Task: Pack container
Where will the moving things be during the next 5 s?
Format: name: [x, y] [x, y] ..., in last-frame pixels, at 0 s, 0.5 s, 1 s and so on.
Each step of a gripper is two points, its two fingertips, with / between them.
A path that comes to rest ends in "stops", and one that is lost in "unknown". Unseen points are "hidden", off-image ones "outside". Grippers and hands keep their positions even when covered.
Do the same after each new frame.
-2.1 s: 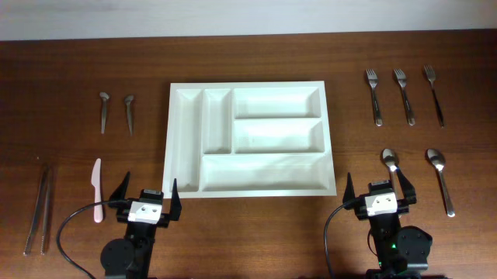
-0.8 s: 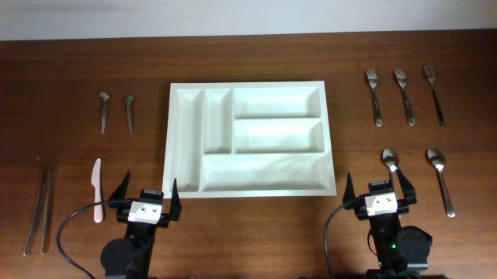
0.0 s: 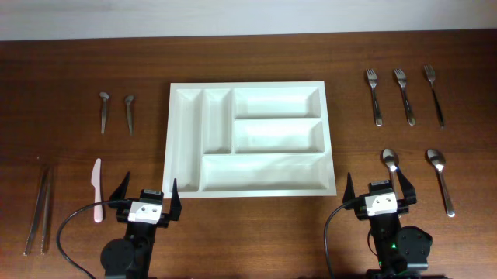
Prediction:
robot's right gripper: [351, 174]/[394, 165] [349, 174]/[392, 165] [347, 173]/[389, 167] [362, 166]/[406, 165] [379, 97]/[429, 89] [367, 75]/[413, 67] [362, 79]/[399, 71] [373, 97]/[408, 102] [374, 92]/[408, 97] [363, 95]/[396, 96] [358, 104]/[389, 104]

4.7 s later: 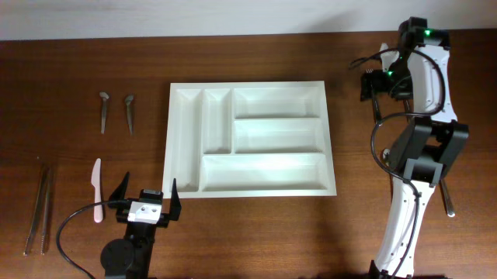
silver fork: [375, 97] [375, 97] [375, 97] [375, 97] [375, 97] [375, 97] [375, 97] [374, 97] [375, 94] [371, 81] [335, 71]
robot's right gripper: [361, 99]/[393, 99] [358, 102]/[389, 102] [358, 99]/[389, 98] [357, 101]/[388, 100] [357, 102]/[388, 100] [362, 100]/[383, 98] [367, 96]/[378, 95] [371, 96]/[374, 96] [372, 98]/[373, 98] [379, 71]/[379, 71] [325, 68]/[326, 68]

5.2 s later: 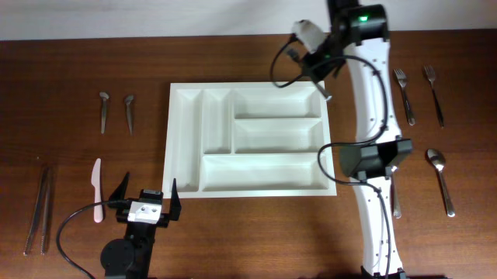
silver fork: [309, 74] [297, 87] [300, 123] [293, 126] [286, 130] [284, 136] [279, 141] [273, 146] stops
robot's right gripper: [301, 73]/[302, 72] [293, 88]/[294, 88] [300, 124]/[300, 124] [297, 133]/[297, 132] [287, 131]/[287, 131] [285, 139]/[285, 138] [284, 140]/[284, 136] [281, 137]/[286, 108] [377, 65]/[417, 52] [411, 72]/[453, 71] [420, 72]/[456, 74]

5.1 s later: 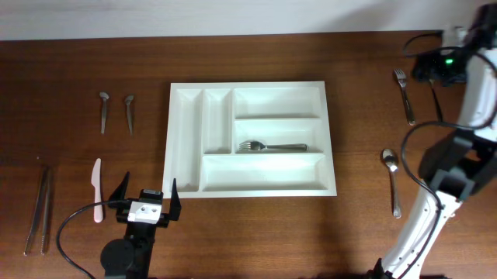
robot's right gripper: [407, 76]/[442, 76] [391, 89]/[423, 90] [395, 89]/[429, 90] [394, 95]/[427, 95] [393, 100]/[426, 101] [392, 99]/[425, 100] [390, 98]/[422, 100] [389, 98]/[420, 100] [396, 97]/[418, 99] [404, 96]/[411, 97] [406, 96]/[408, 96]

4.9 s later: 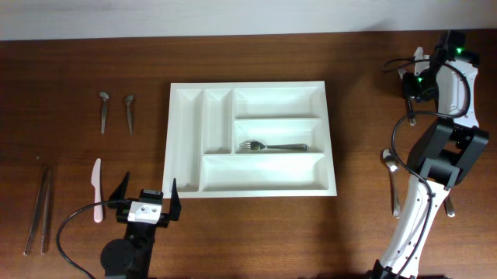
silver fork: [407, 96] [407, 98] [376, 74] [343, 53] [307, 85] [287, 122] [280, 137] [282, 136] [283, 136] [281, 140] [280, 141]
robot's right gripper: [406, 96]/[409, 96] [406, 97]/[406, 97] [389, 78]/[389, 78] [340, 51]/[340, 51] [288, 101]/[288, 101] [281, 129]/[281, 129] [279, 137]/[279, 137] [286, 134]/[286, 134] [285, 137]/[285, 135] [285, 139]/[284, 134] [288, 124]/[297, 95]

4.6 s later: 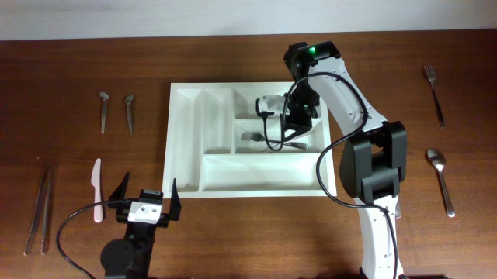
robot's right gripper: [284, 140]/[283, 130] [301, 104]/[318, 74] [410, 67]/[451, 63] [438, 65]/[477, 69] [418, 97]/[452, 102] [427, 96]/[461, 100] [425, 99]/[459, 104] [424, 105]/[458, 109] [427, 103]/[461, 107] [421, 109]/[454, 112] [426, 106]/[455, 109]

